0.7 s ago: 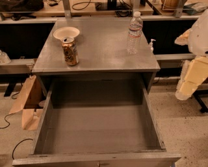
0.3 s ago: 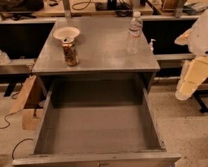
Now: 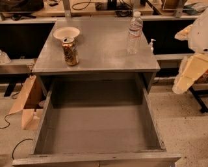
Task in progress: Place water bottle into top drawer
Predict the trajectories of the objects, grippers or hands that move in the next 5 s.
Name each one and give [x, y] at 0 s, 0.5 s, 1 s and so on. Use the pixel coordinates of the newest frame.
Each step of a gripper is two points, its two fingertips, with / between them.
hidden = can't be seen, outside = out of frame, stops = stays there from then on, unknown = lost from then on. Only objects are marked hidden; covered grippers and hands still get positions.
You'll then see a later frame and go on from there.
clear plastic water bottle: [135, 34] [135, 34] [135, 34] [135, 34] [135, 34] [135, 34] [132, 34] [130, 34] [131, 31] [130, 28] [124, 36]
robot gripper: [176, 91]/[176, 37] [169, 74]/[181, 28] [156, 58]/[177, 22] [145, 47]/[172, 19] [137, 42]/[165, 17] [126, 36]/[153, 18] [121, 34]/[139, 22] [120, 33]/[129, 27] [121, 31]/[130, 24] [120, 28]/[129, 20] [114, 37]/[123, 27]

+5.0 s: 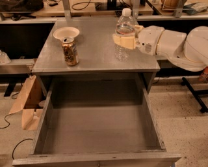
clear plastic water bottle: [124, 36] [115, 66] [107, 81] [100, 87] [93, 96] [87, 103] [84, 104] [85, 104] [85, 103] stops
robot gripper: [114, 37]/[123, 27] [105, 68]/[115, 57] [98, 83]/[107, 72] [92, 90]/[100, 79] [85, 98]/[92, 87] [79, 105]/[86, 94] [77, 106]/[84, 95] [77, 106]/[84, 95] [76, 112]/[87, 92] [78, 118]/[91, 88] [81, 117]/[94, 88]

